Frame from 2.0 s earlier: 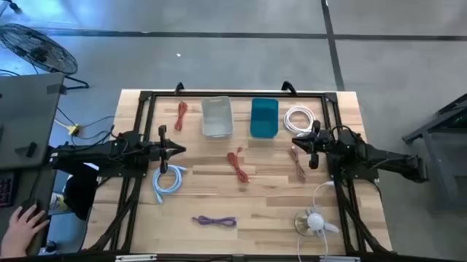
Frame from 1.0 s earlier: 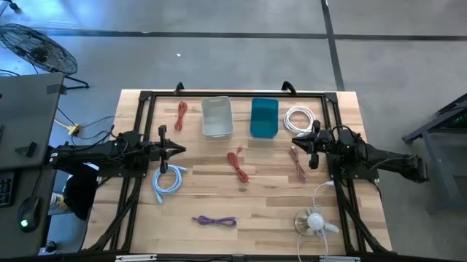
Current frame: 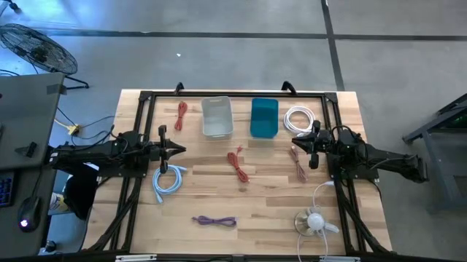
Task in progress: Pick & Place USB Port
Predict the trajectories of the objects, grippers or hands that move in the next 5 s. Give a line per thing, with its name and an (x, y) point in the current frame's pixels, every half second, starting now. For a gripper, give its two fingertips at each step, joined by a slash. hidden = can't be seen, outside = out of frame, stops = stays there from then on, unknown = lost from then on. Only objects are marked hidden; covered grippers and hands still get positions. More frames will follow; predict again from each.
robot's right gripper: (292, 142)/(292, 140) (292, 142)/(292, 140) (292, 141)/(292, 140) (293, 142)/(293, 140) (294, 125)/(294, 124) (295, 95)/(296, 94) (297, 97)/(304, 91) (292, 116)/(298, 107) (293, 127)/(299, 119) (290, 131)/(296, 123) (290, 126)/(297, 119)

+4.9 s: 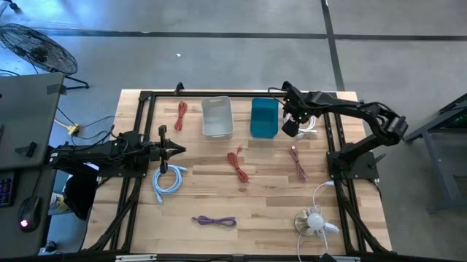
coiled white cable: (299, 121) (299, 121) (299, 121) (298, 119) (298, 105) (291, 100) (282, 102) (269, 116) (264, 126) (256, 142) (256, 153)
robot's left gripper: (186, 150)/(186, 151) (186, 150)/(186, 151) (186, 150)/(186, 151) (186, 150)/(186, 151) (186, 150)/(186, 151) (186, 148)/(186, 150) (184, 143)/(184, 144) (183, 140)/(184, 143) (187, 134)/(187, 146) (205, 138)/(202, 152) (224, 139)/(220, 153)
robot's right gripper: (290, 126)/(296, 119) (290, 129)/(296, 122) (291, 133)/(294, 129) (292, 128)/(292, 127) (291, 119)/(292, 118) (285, 110)/(285, 109) (275, 119)/(275, 118) (264, 131)/(264, 131) (263, 142)/(262, 142) (260, 159)/(260, 159) (262, 171)/(261, 170)

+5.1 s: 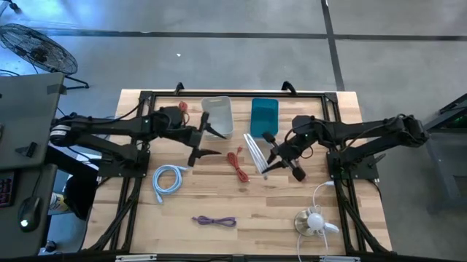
coiled white cable: (255, 155) (245, 165) (234, 167) (233, 161) (233, 157) (228, 135) (217, 114) (214, 118) (212, 123) (214, 124) (216, 121)
robot's left gripper: (226, 138)/(222, 152) (235, 141)/(229, 154) (234, 146)/(227, 159) (234, 145)/(233, 146) (234, 141)/(233, 143) (223, 122)/(223, 124) (209, 105)/(209, 107) (209, 107)/(209, 109) (210, 110)/(209, 111) (213, 113)/(212, 114) (215, 109)/(214, 110)
robot's right gripper: (262, 172)/(262, 171) (254, 183)/(254, 183) (244, 184)/(244, 183) (240, 179)/(240, 178) (240, 174)/(237, 168) (252, 149)/(251, 140) (256, 142)/(256, 134) (257, 142)/(257, 134) (258, 144)/(257, 136) stops

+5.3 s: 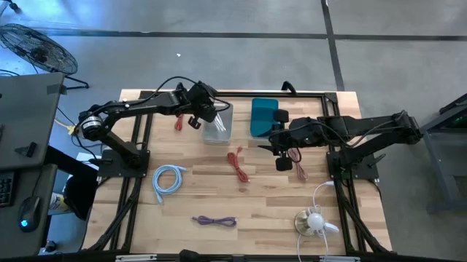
robot's left gripper: (214, 107)/(213, 109) (214, 103)/(211, 110) (215, 101)/(211, 108) (218, 88)/(214, 97) (198, 101)/(195, 111) (188, 117)/(186, 127) (199, 129)/(197, 139) stops
robot's right gripper: (259, 146)/(259, 138) (260, 146)/(259, 139) (261, 146)/(261, 138) (263, 144)/(263, 136) (277, 138)/(278, 131) (294, 139)/(297, 133) (301, 146)/(305, 141) (293, 158)/(297, 154) (295, 159)/(298, 155) (294, 159)/(297, 155) (294, 165)/(297, 161)

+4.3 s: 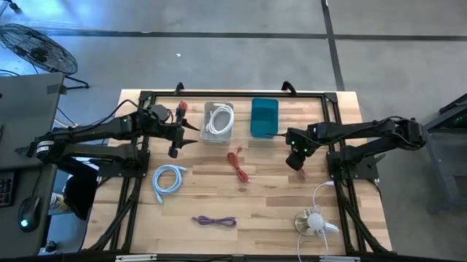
bundled pink cable: (298, 164) (298, 164) (298, 164) (298, 164) hidden (286, 150) (274, 128) (263, 112) (261, 111) (260, 116) (258, 119)
robot's right gripper: (295, 159)/(299, 154) (295, 163)/(298, 159) (294, 164)/(297, 160) (297, 162)/(300, 158) (297, 164)/(300, 161) (288, 153)/(288, 153) (272, 128)/(272, 128) (262, 110)/(262, 110) (262, 110)/(262, 110) (262, 114)/(264, 112) (255, 122)/(257, 120)

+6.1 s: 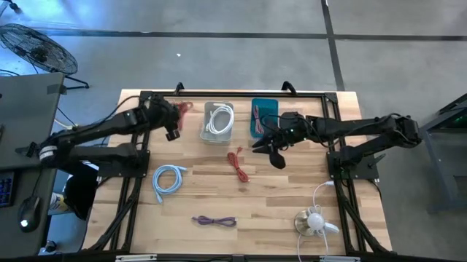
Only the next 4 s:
robot's left gripper: (175, 109)/(178, 118) (174, 110)/(178, 117) (179, 115)/(183, 121) (177, 113)/(181, 119) (176, 116)/(181, 120) (177, 117)/(182, 122) (179, 122)/(179, 122) (178, 121)/(178, 121) (175, 113)/(175, 113)
robot's right gripper: (253, 151)/(253, 148) (255, 155)/(254, 151) (257, 161)/(256, 157) stops

